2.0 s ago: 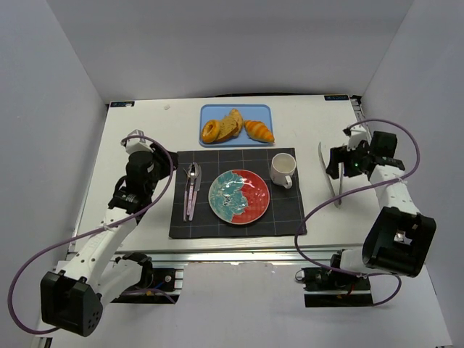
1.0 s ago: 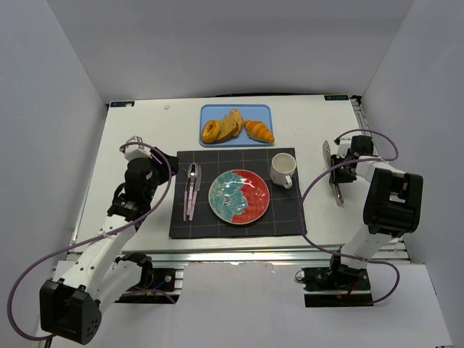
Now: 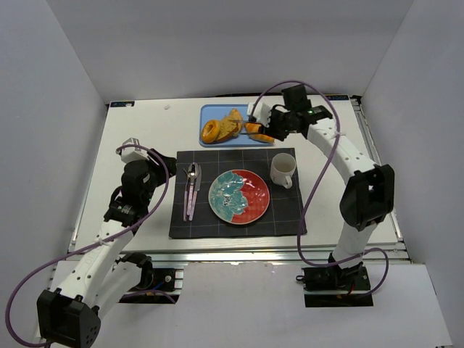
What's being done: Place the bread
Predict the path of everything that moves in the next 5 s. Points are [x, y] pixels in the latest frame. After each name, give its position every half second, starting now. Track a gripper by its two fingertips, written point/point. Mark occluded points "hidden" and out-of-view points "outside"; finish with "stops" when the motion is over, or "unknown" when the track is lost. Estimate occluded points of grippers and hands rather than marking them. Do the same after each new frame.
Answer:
metal tongs: [257, 129] [252, 133] [249, 133] [249, 133] [252, 135] [250, 136] [247, 135] [247, 134] [248, 132] [255, 131] [258, 164]
wide bread slice: [226, 128] [226, 127] [225, 126] [224, 126] [225, 127] [225, 127] [224, 126] [225, 126] [226, 124] [229, 122] [231, 158]
robot's right gripper: [268, 134]/[269, 125] [262, 136]/[261, 127] [260, 132]/[257, 124] [259, 133]/[257, 125] [259, 133]/[257, 126] [257, 134]/[254, 126] [256, 130]/[254, 124] [257, 127]/[256, 125] [259, 124]/[259, 122] [270, 128]/[269, 126] [278, 165]/[277, 163]

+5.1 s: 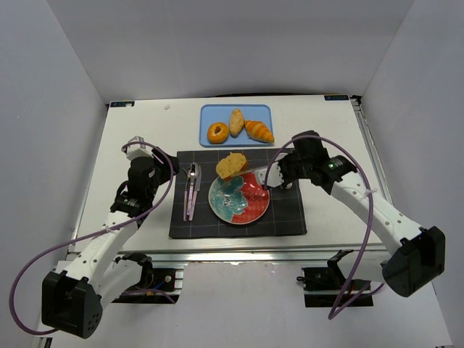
metal tongs: [259, 170] [263, 181] [265, 176] [263, 143] [261, 135] [259, 135] [258, 131] [258, 126] [261, 185] [266, 200] [273, 201]
wide bread slice: [231, 165] [235, 184] stops
narrow bread slice: [236, 123] [236, 123] [236, 123] [236, 123] [236, 123] [236, 122] [235, 121] [234, 117] [231, 184] [237, 198] [241, 201]
robot's right gripper: [278, 165]/[277, 163] [279, 183]/[277, 175] [278, 173]/[276, 164] [270, 134]/[268, 127] [269, 131]/[266, 123] [269, 132]/[266, 124] [266, 125]/[265, 124] [270, 124]/[270, 122] [278, 184]/[278, 182] [284, 199]/[281, 191] [287, 201]/[285, 193]

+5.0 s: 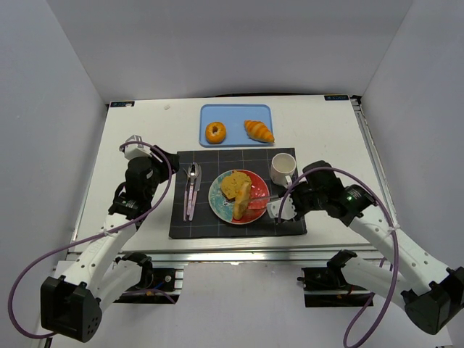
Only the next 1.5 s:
metal tongs: [273, 201] [299, 165] [331, 156] [328, 165]
robot's right gripper: [287, 201]/[284, 193] [296, 165]/[297, 164] [332, 168]/[334, 169] [324, 171]/[344, 170]

